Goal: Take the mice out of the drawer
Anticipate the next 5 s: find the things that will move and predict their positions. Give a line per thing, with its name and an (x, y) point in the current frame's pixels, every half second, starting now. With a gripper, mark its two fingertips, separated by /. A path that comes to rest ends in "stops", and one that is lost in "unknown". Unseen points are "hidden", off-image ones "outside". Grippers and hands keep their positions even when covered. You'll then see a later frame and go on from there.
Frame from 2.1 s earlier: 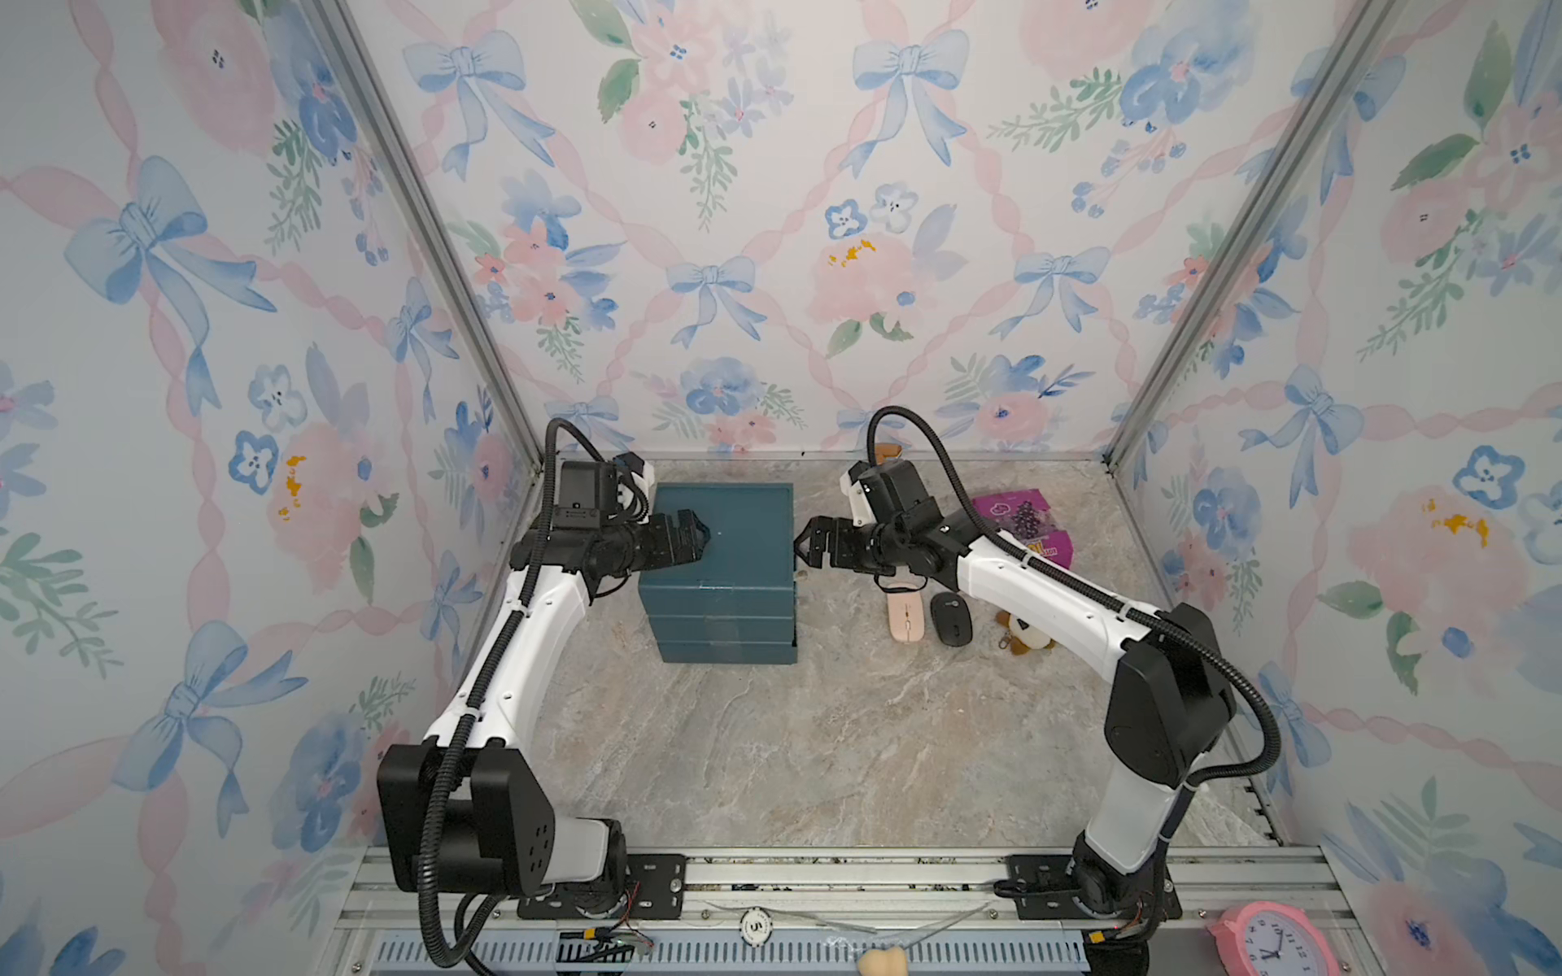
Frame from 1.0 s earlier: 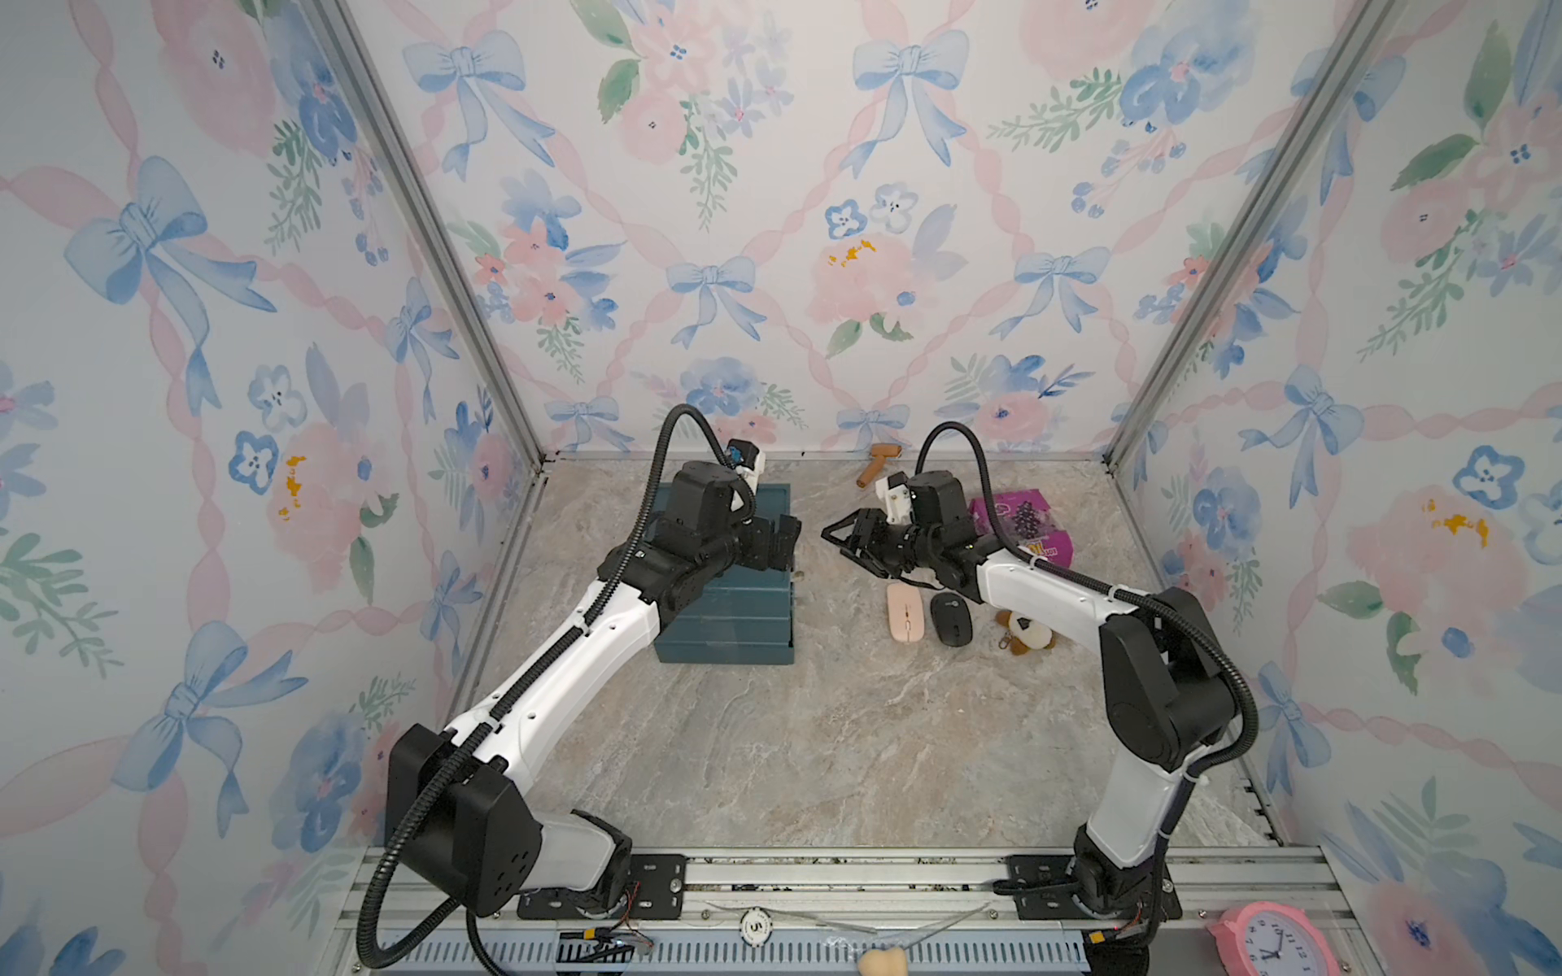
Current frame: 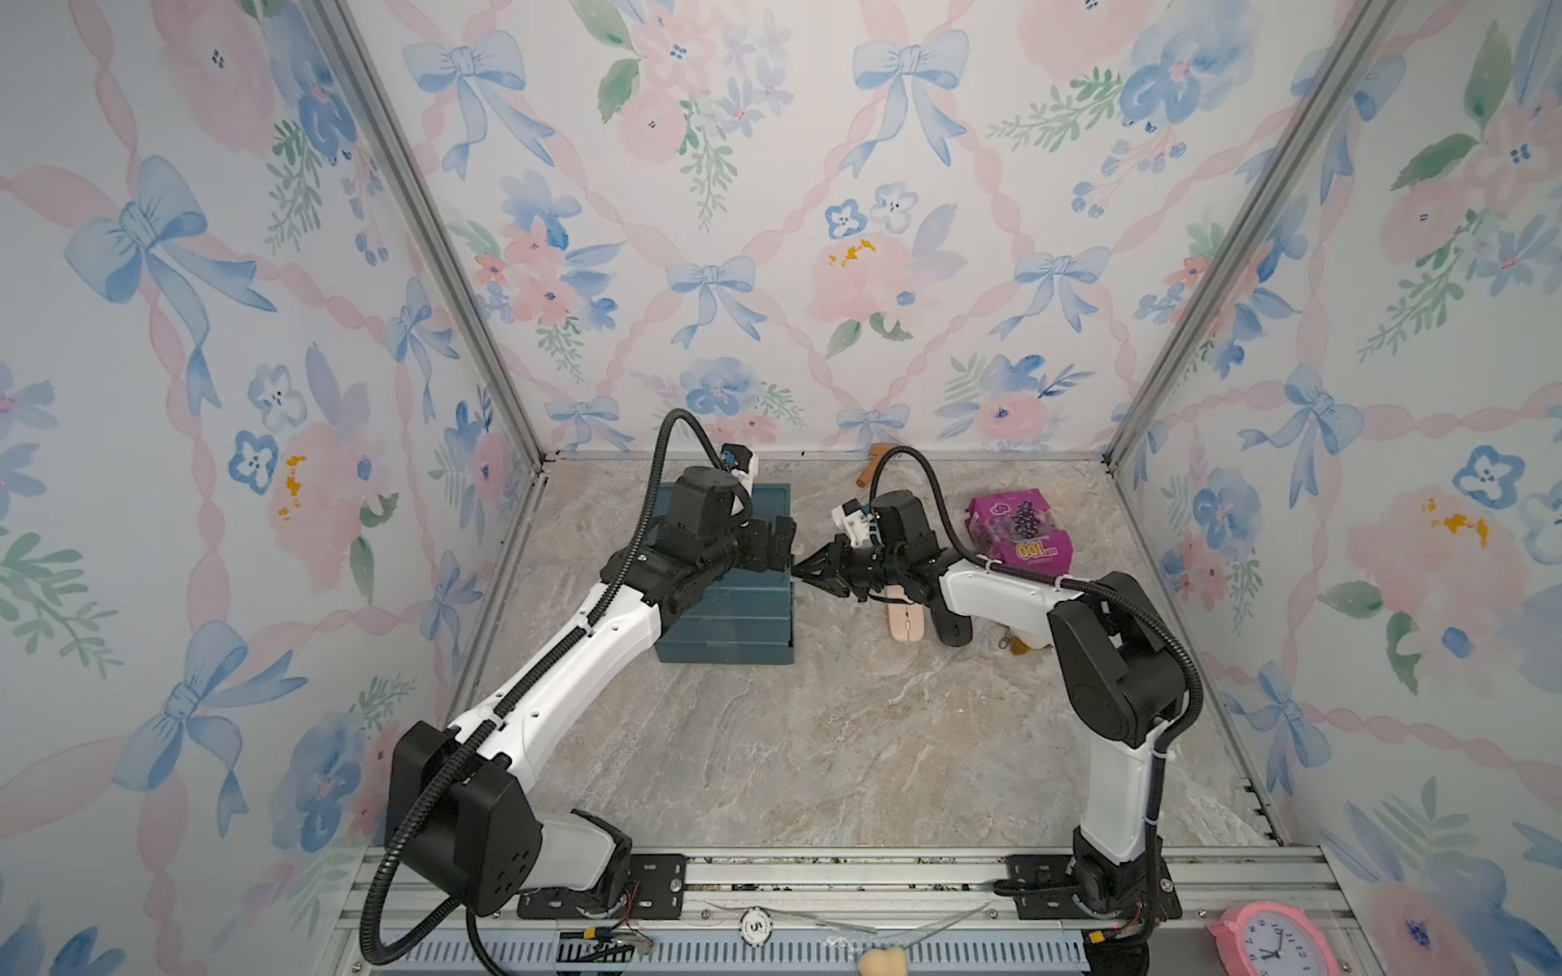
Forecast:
teal drawer: (735, 578) (749, 578) (832, 576) stops
black computer mouse: hidden hidden (857, 598) (864, 603) (864, 603) (864, 603) (864, 603) (864, 603) (866, 598) (847, 583) (894, 561)
robot's right gripper: (792, 572)/(796, 576) (812, 570)/(813, 571) (885, 568)/(886, 569) (889, 550)/(909, 566) (860, 540)/(900, 557) (840, 585)/(881, 598) (835, 592)/(876, 602) (818, 586)/(861, 594) (820, 594)/(864, 589) (816, 598)/(846, 590) (838, 546)/(872, 541)

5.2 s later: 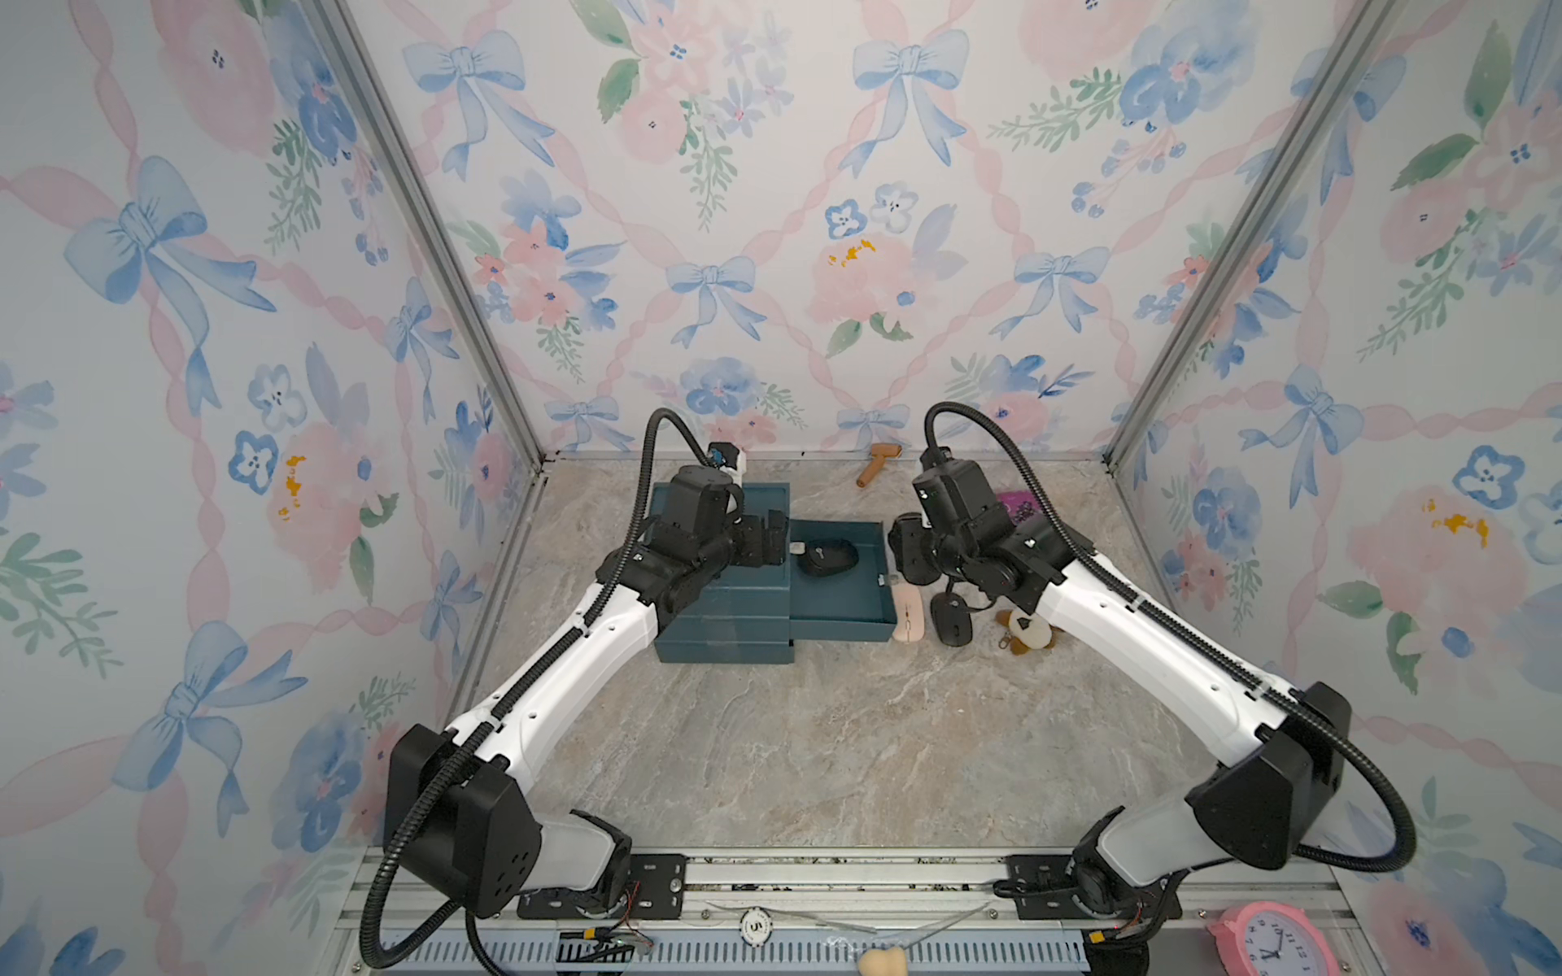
black computer mouse: (913, 551) (986, 676) (969, 693) stops
robot's right gripper: (894, 536)/(930, 533) (976, 667)/(1013, 667) (955, 690)/(989, 690) (952, 681)/(986, 683) (952, 674)/(999, 675) (931, 563)/(972, 594) (849, 549)/(885, 583) (813, 535)/(850, 567) (807, 546)/(846, 572) (820, 574)/(861, 592) (816, 563)/(860, 577)

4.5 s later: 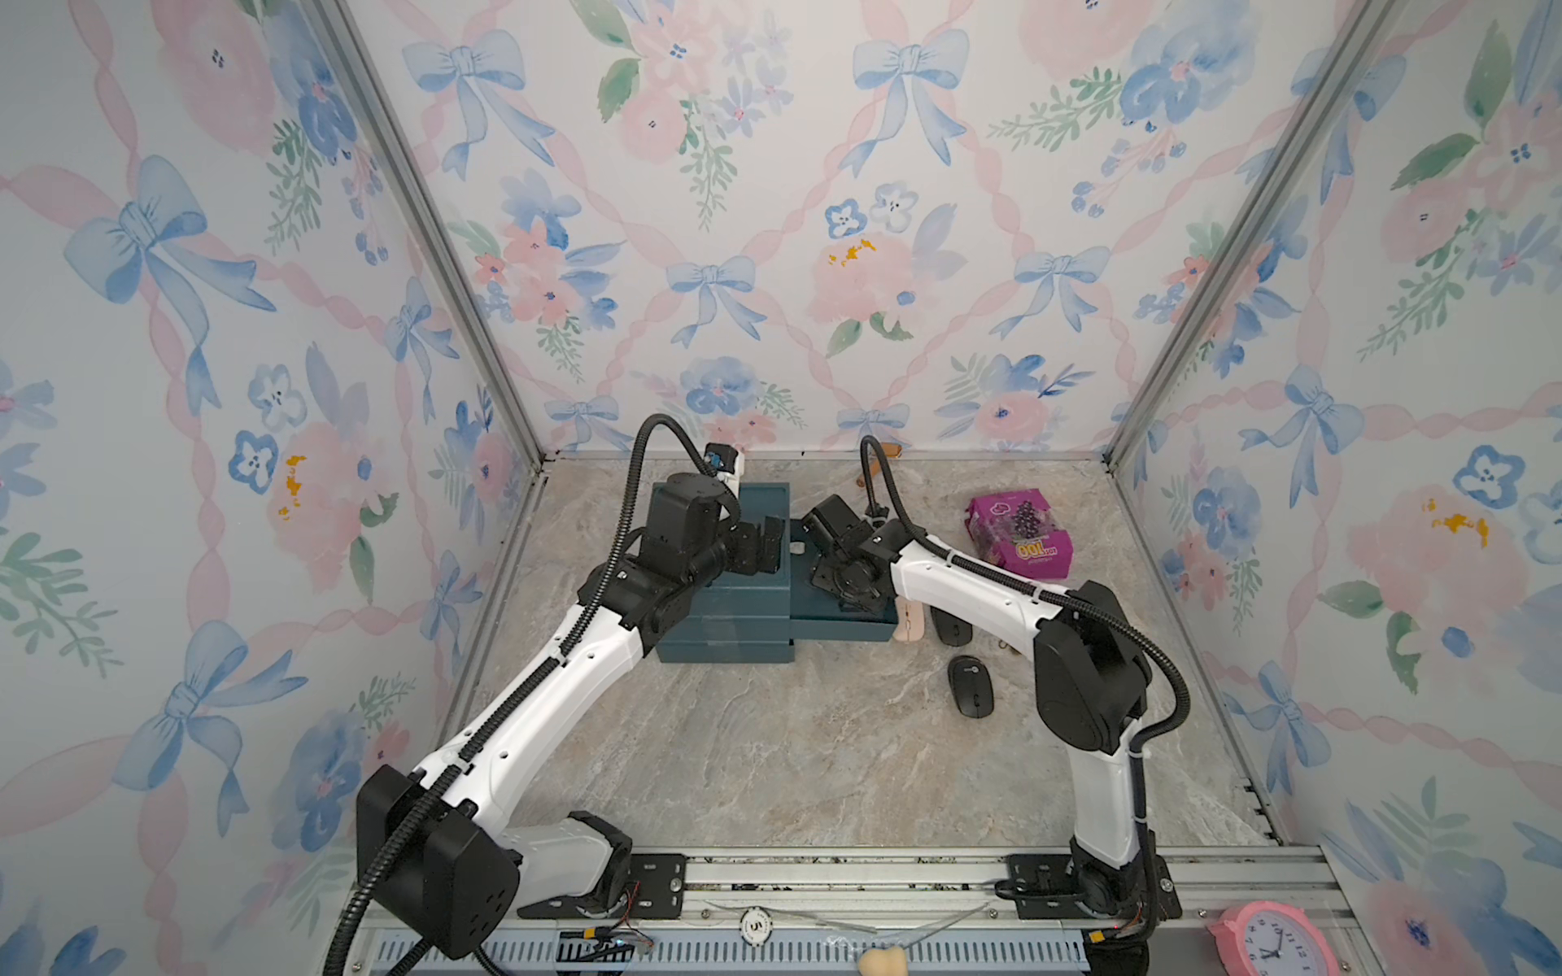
black computer mouse: (830, 566) (832, 566) (835, 561) (854, 547) (890, 612) (925, 678) stops
robot's left gripper: (718, 514)/(783, 525) (719, 515)/(783, 526) (718, 515)/(783, 525) (720, 515)/(784, 525) (724, 509)/(788, 519) (722, 511)/(786, 520) (717, 510)/(782, 517) (716, 510)/(781, 516) (715, 511)/(780, 517) (684, 497)/(750, 498) (633, 509)/(696, 498)
robot's right gripper: (820, 574)/(861, 592) (816, 563)/(860, 577) (822, 556)/(852, 566) (839, 538)/(873, 547) (916, 638)/(952, 640) (911, 672)/(945, 674) (901, 683)/(934, 683) (895, 682)/(930, 682) (889, 672)/(936, 672) (909, 618)/(968, 623) (932, 596)/(989, 609)

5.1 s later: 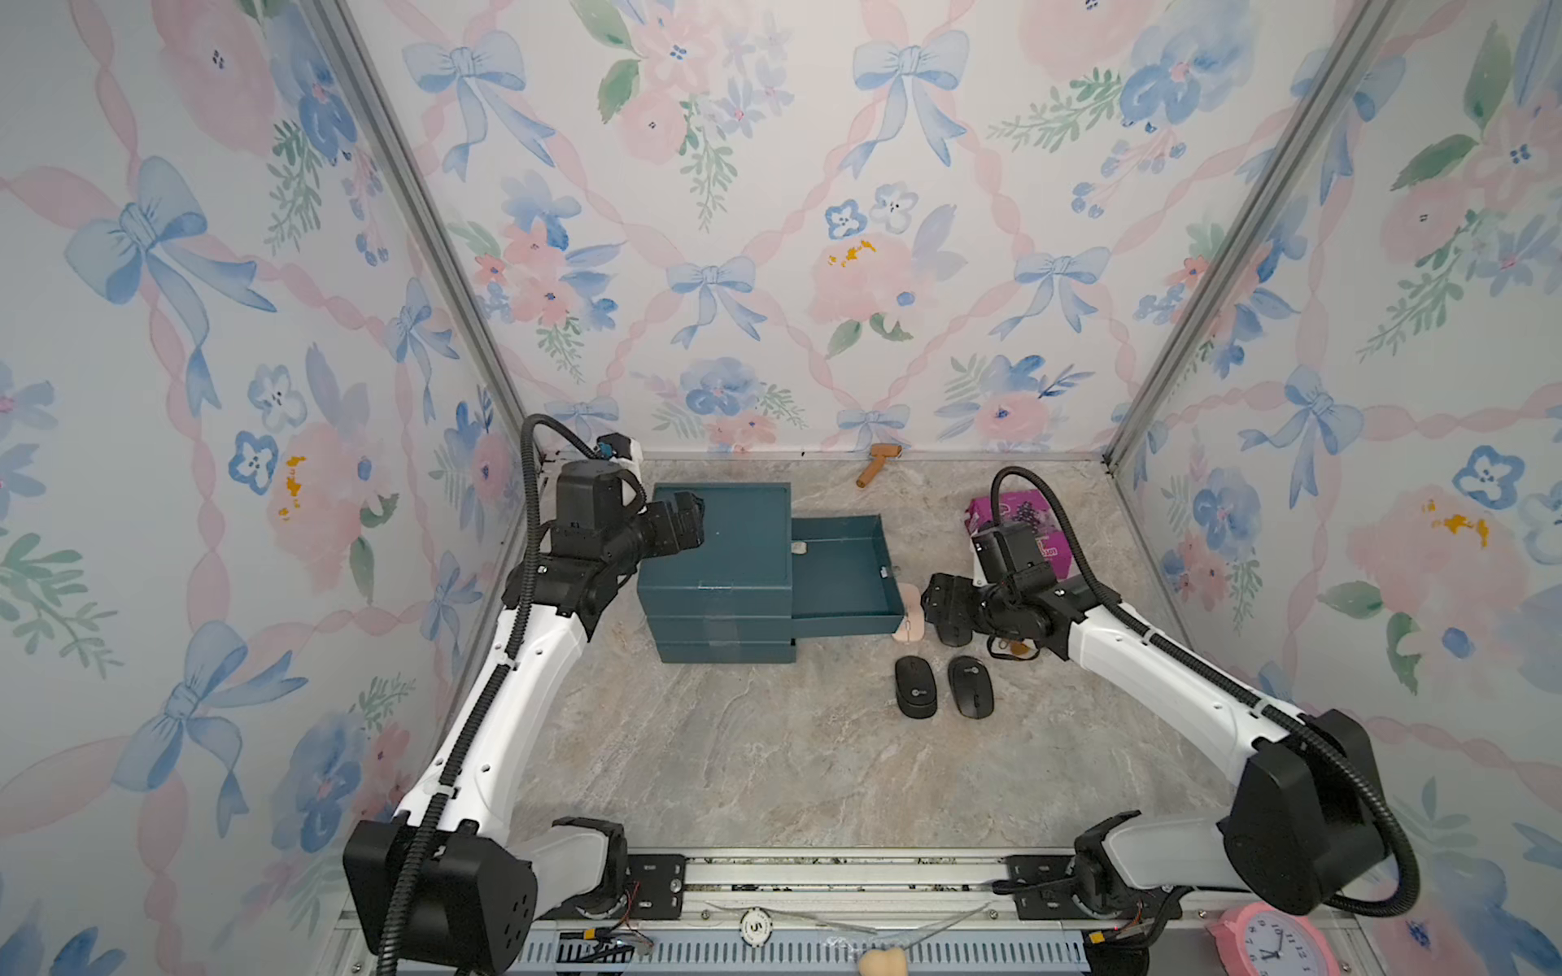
teal drawer: (842, 576) (828, 578) (814, 580) (790, 580) (754, 578) (733, 578) stops
robot's left gripper: (641, 515)/(702, 505) (662, 529)/(720, 519) (663, 530)/(720, 520) (663, 531)/(720, 521) (664, 531)/(721, 521) (665, 531)/(722, 521) (666, 488)/(732, 489) (742, 504)/(806, 521) (745, 524)/(807, 543) stops
robot's right gripper: (925, 600)/(981, 612) (901, 607)/(952, 619) (884, 597)/(933, 610) (845, 591)/(893, 600) (814, 588)/(861, 594) (787, 582)/(835, 586) (808, 554)/(853, 565) (818, 546)/(850, 568) (802, 566)/(822, 585) (802, 588)/(814, 601) (793, 598)/(804, 610)

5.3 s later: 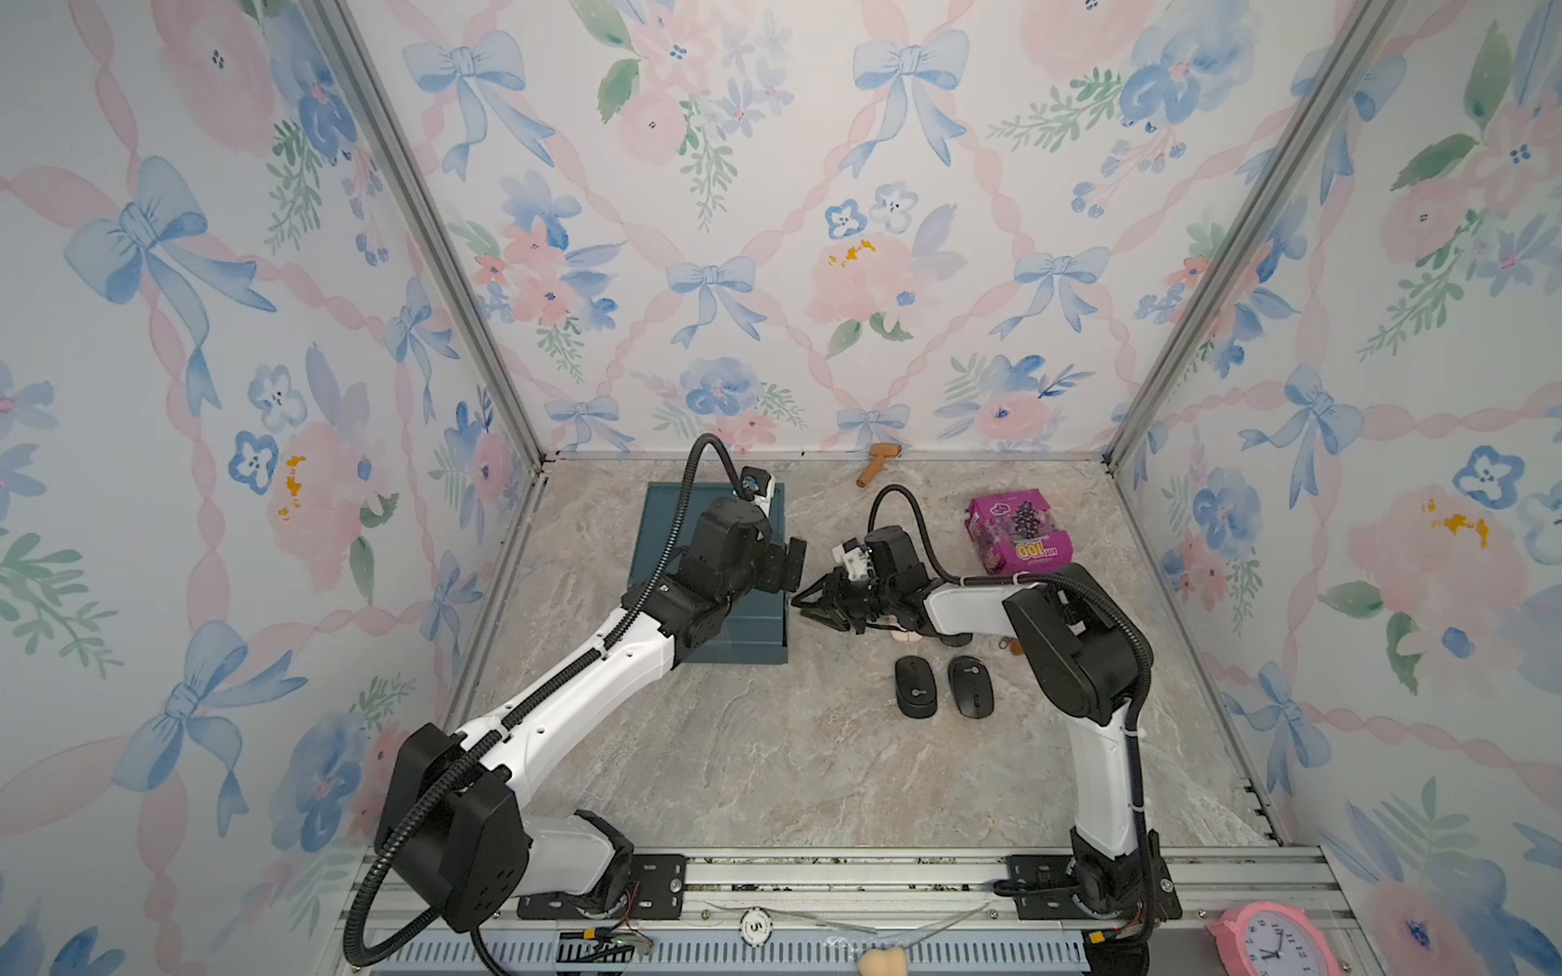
teal drawer: (730, 605) (730, 605) (758, 605) (788, 606) (825, 608) stops
black computer mouse: hidden hidden hidden (802, 615) (832, 615) stops
robot's left gripper: (736, 526)/(800, 542) (736, 526)/(799, 542) (731, 526)/(795, 542) (728, 527)/(792, 541) (728, 527)/(792, 541) (728, 527)/(792, 541) (728, 527)/(792, 541) (727, 525)/(792, 539) (723, 518)/(788, 532) (708, 507)/(776, 518) (706, 506)/(774, 517)
robot's right gripper: (792, 603)/(800, 612) (794, 605)/(796, 608) (806, 600)/(807, 601) (855, 603)/(855, 604) (885, 605)/(886, 606) (891, 606)/(891, 607) (894, 607)/(899, 611) (887, 562)/(913, 581) (826, 540)/(877, 550) (822, 587)/(870, 594) (824, 606)/(861, 612)

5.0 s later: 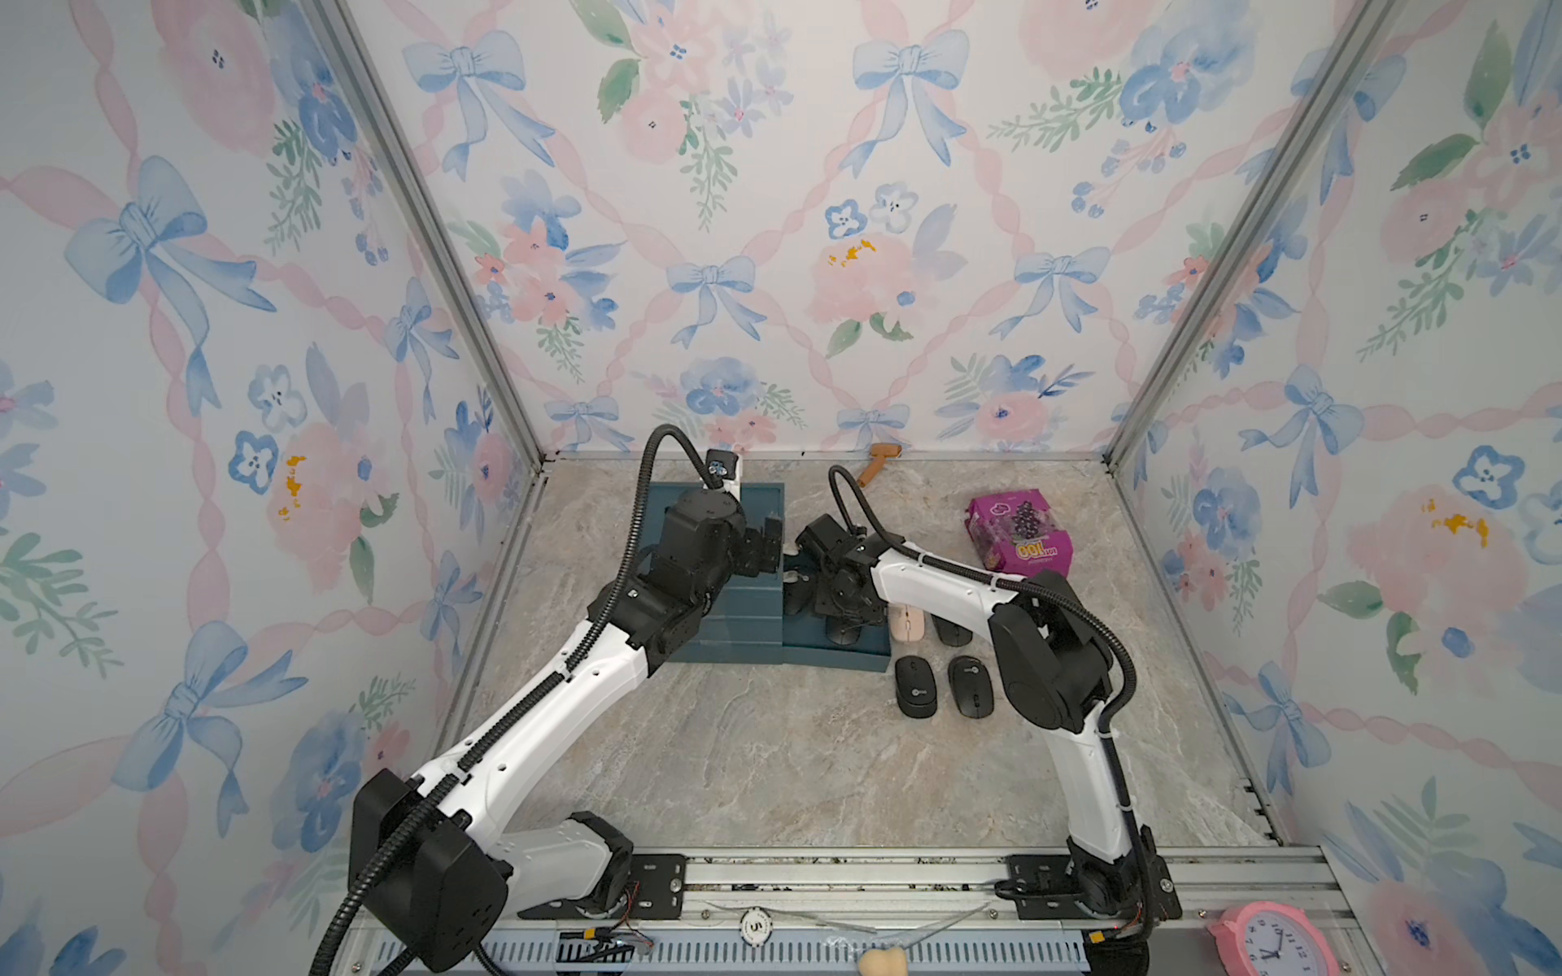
black computer mouse: (844, 617) (847, 600) (874, 599) (936, 648) (989, 741) (994, 769) stops
robot's left gripper: (706, 506)/(774, 517) (705, 506)/(773, 517) (740, 492)/(805, 510) (840, 514)/(887, 559) (868, 525)/(912, 573) (869, 520)/(915, 568) (863, 516)/(911, 563) (845, 506)/(897, 551) (779, 478)/(841, 507) (745, 475)/(810, 494) (724, 491)/(789, 504)
robot's right gripper: (824, 606)/(861, 612) (829, 607)/(860, 610) (854, 565)/(889, 567) (919, 631)/(955, 630) (972, 737)/(1009, 735) (973, 757)/(1009, 756) (971, 757)/(1017, 756) (951, 675)/(1010, 681) (851, 575)/(906, 593) (848, 543)/(907, 564) (841, 540)/(894, 567)

